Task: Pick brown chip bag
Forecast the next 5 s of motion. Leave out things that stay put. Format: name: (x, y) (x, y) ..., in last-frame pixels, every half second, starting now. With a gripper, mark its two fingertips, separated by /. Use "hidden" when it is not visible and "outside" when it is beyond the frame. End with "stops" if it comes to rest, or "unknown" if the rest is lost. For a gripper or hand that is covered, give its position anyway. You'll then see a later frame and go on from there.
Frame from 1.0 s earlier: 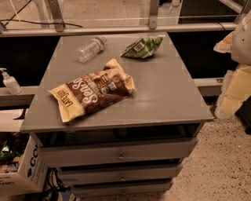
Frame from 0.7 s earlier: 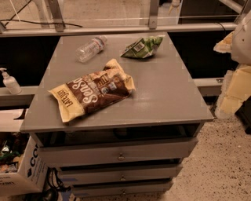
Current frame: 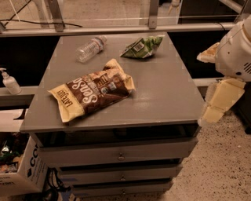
brown chip bag: (93, 92) (93, 92) (93, 92) (93, 92) (93, 92) (93, 92) (93, 92) (91, 90) (90, 88) (95, 80) (96, 74)
robot gripper: (202, 124)/(197, 58) (176, 117)/(177, 57) (147, 107)/(154, 54) (145, 107)/(154, 55) (130, 107)/(144, 57) (115, 106)/(131, 59) (105, 104)/(122, 62) (105, 95)/(117, 66) (104, 86)/(113, 69) (110, 74)/(114, 67) (112, 68)/(116, 62)

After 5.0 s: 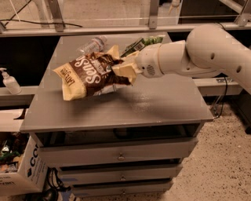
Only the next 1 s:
brown chip bag: (96, 74) (95, 64) (95, 53)
robot gripper: (112, 68)/(116, 62) (115, 61)/(118, 56) (117, 54)/(119, 49)

